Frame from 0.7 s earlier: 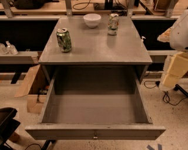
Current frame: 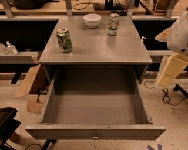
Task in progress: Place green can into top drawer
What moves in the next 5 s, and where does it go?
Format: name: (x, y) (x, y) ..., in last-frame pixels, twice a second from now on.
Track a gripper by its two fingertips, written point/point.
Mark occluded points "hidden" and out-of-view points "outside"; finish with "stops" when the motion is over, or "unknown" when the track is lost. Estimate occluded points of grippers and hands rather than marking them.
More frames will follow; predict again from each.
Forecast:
robot gripper: (157, 86)/(156, 38) (130, 73)/(137, 32) (103, 59)/(119, 26) (85, 47)/(107, 19) (79, 46)/(101, 19) (71, 47)/(91, 23) (64, 47)/(82, 26) (57, 46)/(73, 28) (53, 42)/(64, 30) (53, 40)/(61, 31) (55, 42)/(63, 32)

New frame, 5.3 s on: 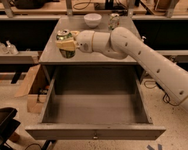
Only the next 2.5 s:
green can: (66, 44) (65, 66) (64, 78) (63, 85) (62, 92) (64, 94)
robot gripper: (57, 44)/(65, 33) (55, 68)/(64, 54) (54, 80)/(63, 67) (54, 88)/(62, 74) (54, 95)/(61, 82) (56, 98)/(62, 84)

